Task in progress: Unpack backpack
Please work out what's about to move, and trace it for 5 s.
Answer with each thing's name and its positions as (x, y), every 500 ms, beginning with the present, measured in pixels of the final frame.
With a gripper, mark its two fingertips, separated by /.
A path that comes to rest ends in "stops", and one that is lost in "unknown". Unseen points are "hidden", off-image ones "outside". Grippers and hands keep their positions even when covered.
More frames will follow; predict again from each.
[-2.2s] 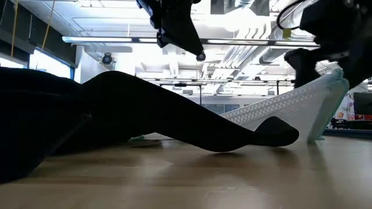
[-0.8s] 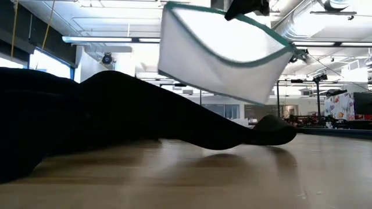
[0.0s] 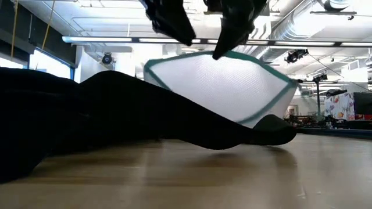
white mesh bag with green trim: (220, 96) (220, 88) (220, 88) (216, 87) (213, 86) (211, 86) (211, 88) (236, 98) (242, 98) (236, 101) (229, 105)
pink rolled sock: hidden hidden hidden hidden hidden hidden hidden (280, 13) (244, 64) hidden hidden
robot's left gripper: (192, 45)/(195, 40) (198, 56)/(202, 55) (198, 62)/(198, 62) (182, 53)/(182, 53) (186, 57)/(186, 57) (186, 60)/(186, 60) (188, 62)/(188, 62) (222, 80)/(222, 80) (222, 73)/(222, 73) (219, 75)/(219, 75) (206, 83)/(206, 83)
robot's right gripper: (214, 59)/(214, 59) (212, 46)/(212, 46) (218, 33)/(218, 37) (244, 50)/(246, 54) (228, 104)/(231, 105) (230, 130)/(232, 129) (242, 82)/(242, 82) (279, 2)/(279, 2) (239, 57)/(239, 57) (219, 74)/(223, 81) outside/(238, 16)

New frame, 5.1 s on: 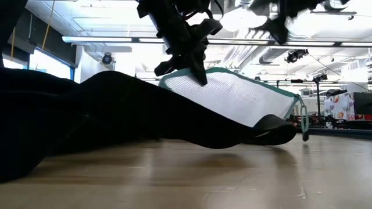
robot's left gripper: (204, 84)/(204, 84) (201, 86)/(201, 86) (201, 86)/(201, 86) (201, 86)/(201, 86) (201, 86)/(201, 86) (212, 78)/(212, 78) (211, 77)/(211, 77) (203, 82)/(203, 82) stops
robot's right gripper: (242, 17)/(244, 33) (256, 104)/(268, 110) (254, 134)/(269, 136) (266, 134)/(266, 134) (254, 64)/(254, 65) (259, 78)/(259, 78) (225, 88)/(231, 97) (245, 10)/(239, 37) (229, 83)/(235, 91) (230, 126)/(238, 129) (233, 136)/(238, 137)

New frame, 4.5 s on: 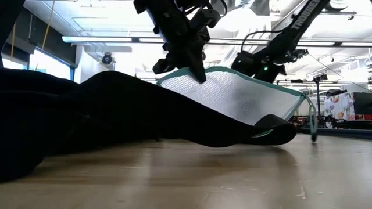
flat dark purple packet: hidden hidden hidden hidden hidden hidden hidden hidden hidden (246, 91) (232, 109)
robot's left gripper: (203, 82)/(203, 82) (203, 82)/(203, 82) (203, 82)/(203, 82) (202, 83)/(202, 83) (203, 83)/(203, 83) (203, 82)/(203, 82) (203, 81)/(203, 81) (203, 82)/(203, 82) (210, 78)/(210, 78) (215, 67)/(215, 67) (213, 69)/(213, 69)
robot's right gripper: (230, 126)/(238, 129) (233, 136)/(238, 137) (239, 117)/(239, 117) (250, 49)/(250, 49) (248, 72)/(248, 73) (253, 120)/(253, 124) (251, 137)/(252, 137) (256, 92)/(256, 92) (321, 10)/(320, 11) (237, 86)/(240, 91) (218, 67)/(228, 89)

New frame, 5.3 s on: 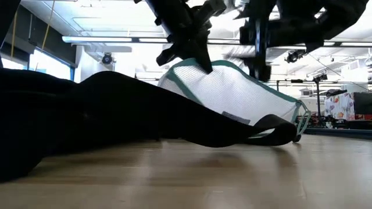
robot's left gripper: (210, 72)/(210, 72) (203, 76)/(203, 76) (203, 76)/(203, 76) (203, 76)/(203, 76) (203, 76)/(203, 76) (203, 76)/(203, 76) (204, 76)/(204, 76) (204, 76)/(204, 76) (204, 75)/(204, 75) (203, 75)/(203, 75) (201, 76)/(201, 76)
robot's right gripper: (222, 24)/(223, 54) (230, 17)/(229, 41) (235, 97)/(237, 102) (237, 126)/(238, 128) (240, 134)/(241, 134) (245, 137)/(245, 137) (246, 131)/(246, 131) (244, 104)/(244, 104) (233, 121)/(233, 125) (235, 123)/(237, 126) (247, 60)/(249, 63)

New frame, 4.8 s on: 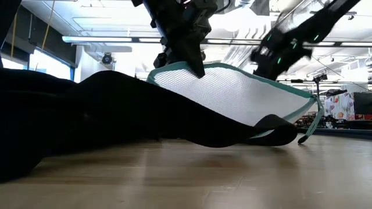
robot's left gripper: (201, 76)/(201, 76) (202, 76)/(202, 76) (202, 75)/(202, 75) (203, 75)/(203, 75) (203, 75)/(203, 75) (203, 75)/(203, 75) (203, 75)/(203, 75) (204, 74)/(204, 74) (204, 76)/(204, 76) (206, 75)/(206, 75) (193, 81)/(193, 81)
robot's right gripper: (241, 91)/(243, 94) (258, 65)/(262, 68) (254, 98)/(255, 99) (245, 119)/(246, 120) (238, 124)/(240, 124) (244, 133)/(244, 134) (246, 136)/(246, 136) (249, 140)/(249, 140) (256, 99)/(256, 99) (274, 66)/(274, 66) (218, 107)/(221, 109)

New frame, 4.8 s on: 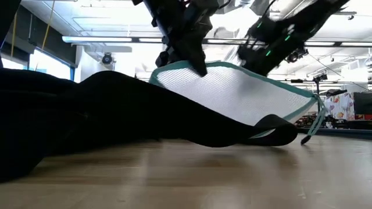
white mesh bag with green trim: (228, 102) (217, 107) stops
robot's left gripper: (203, 75)/(203, 75) (172, 89)/(172, 89) (171, 89)/(171, 89) (172, 89)/(172, 89) (176, 88)/(176, 88) stops
robot's right gripper: (229, 90)/(230, 92) (203, 126)/(210, 127) (214, 137)/(217, 137) (232, 138)/(232, 138) (254, 129)/(254, 129) (248, 99)/(248, 99) (258, 116)/(260, 118) (254, 125)/(255, 126) (260, 136)/(261, 137) (259, 141)/(260, 141) (257, 141)/(258, 141)

